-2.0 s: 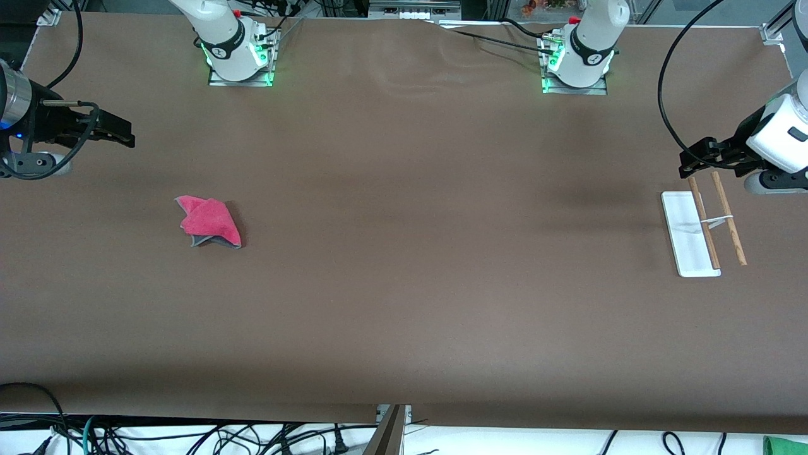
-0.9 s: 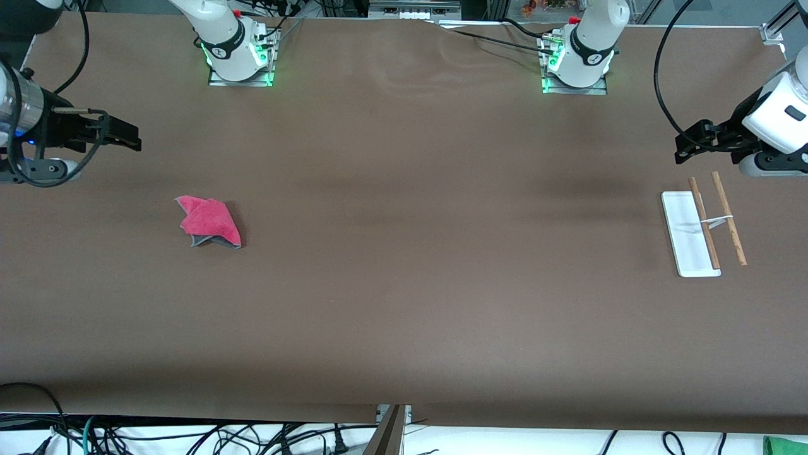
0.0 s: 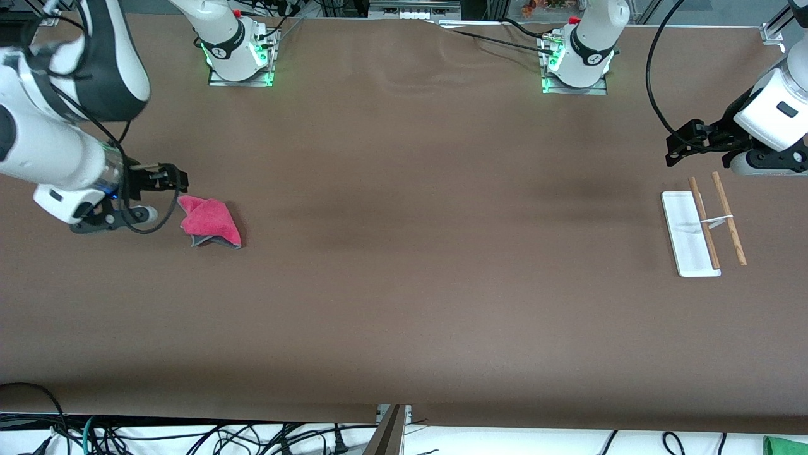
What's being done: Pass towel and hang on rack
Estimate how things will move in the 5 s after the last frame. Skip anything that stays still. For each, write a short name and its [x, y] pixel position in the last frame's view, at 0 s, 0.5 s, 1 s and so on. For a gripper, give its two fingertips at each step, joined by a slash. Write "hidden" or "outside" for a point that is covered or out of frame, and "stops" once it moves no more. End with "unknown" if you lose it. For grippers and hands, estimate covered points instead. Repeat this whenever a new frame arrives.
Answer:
pink and grey towel: [210, 222] [210, 222] [210, 222] [210, 222] [210, 222] [210, 222] [210, 222] [215, 224] [241, 231] [266, 237] [298, 235]
robot's left gripper: [668, 162]/[720, 163] [666, 163]/[716, 164] [644, 171]/[692, 174] [626, 176]/[673, 181] [625, 177]/[671, 182] [619, 177]/[664, 182] [614, 176]/[660, 181] [614, 175]/[659, 180] [614, 174]/[659, 180] [606, 172]/[651, 178] [598, 169]/[642, 177]
robot's right gripper: [139, 195]/[182, 188] [162, 238]/[197, 217] [175, 271]/[194, 240] [184, 277]/[199, 245] [186, 269]/[200, 238] [189, 260]/[200, 235] [196, 248]/[200, 239] [201, 238]/[201, 237] [189, 244]/[189, 243] [211, 230]/[212, 229] [282, 208]/[282, 208]

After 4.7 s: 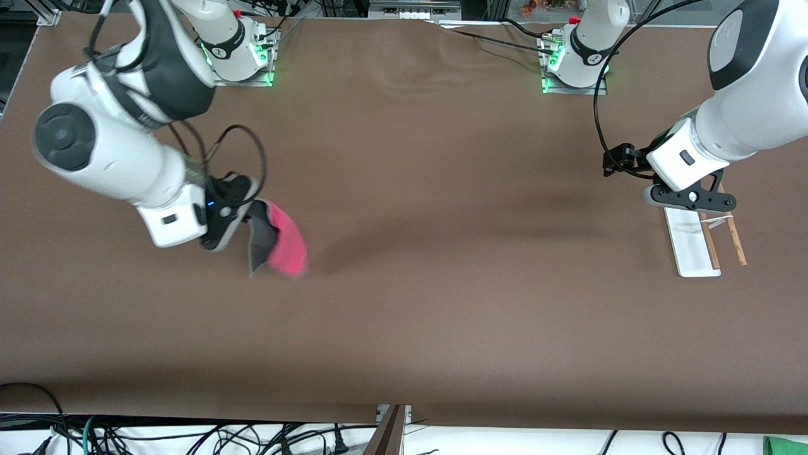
pink and grey towel: [276, 240] [312, 231] [350, 220] [392, 199] [431, 181] [432, 188] [455, 168] stops
robot's left gripper: [606, 171]/[651, 178] [587, 167]/[629, 176] [542, 170]/[579, 179] [527, 204]/[560, 206] [502, 218]/[525, 224] [502, 231]/[517, 232] [506, 213]/[510, 238] [498, 190]/[487, 224] [480, 190]/[464, 221] [466, 188]/[457, 203] [464, 193]/[464, 194]
robot's right gripper: [245, 219]/[245, 218] [299, 206]/[300, 206] [344, 192]/[344, 191] [391, 179]/[391, 178] [425, 154]/[426, 153] [439, 147]/[439, 147] [460, 136]/[460, 136] stops

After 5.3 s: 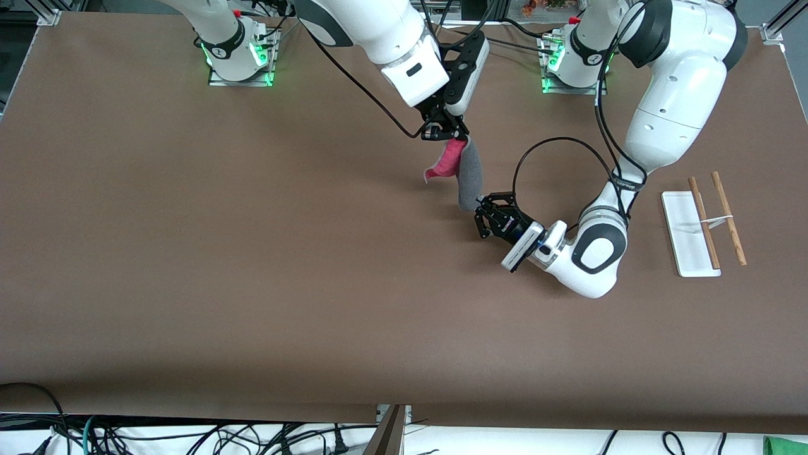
pink and grey towel: [460, 169] [461, 200] [507, 211] [602, 202] [693, 202] [707, 213] [713, 220] stops
robot's left gripper: [466, 193]/[466, 194] [468, 194]/[468, 194] [516, 199]/[516, 200] [636, 185]/[636, 185] [717, 181]/[717, 182] [738, 192]/[738, 192] [750, 205]/[750, 206] [762, 198]/[762, 198] [755, 204]/[755, 204] [758, 200]/[762, 215] [797, 193]/outside
robot's right gripper: [462, 139]/[463, 137] [452, 155]/[465, 123] [355, 210]/[384, 171] [179, 241]/[227, 213] [47, 224]/[105, 209] [40, 152]/[96, 149] [61, 126]/[115, 126] [61, 126]/[115, 129] [54, 128]/[107, 131] stops

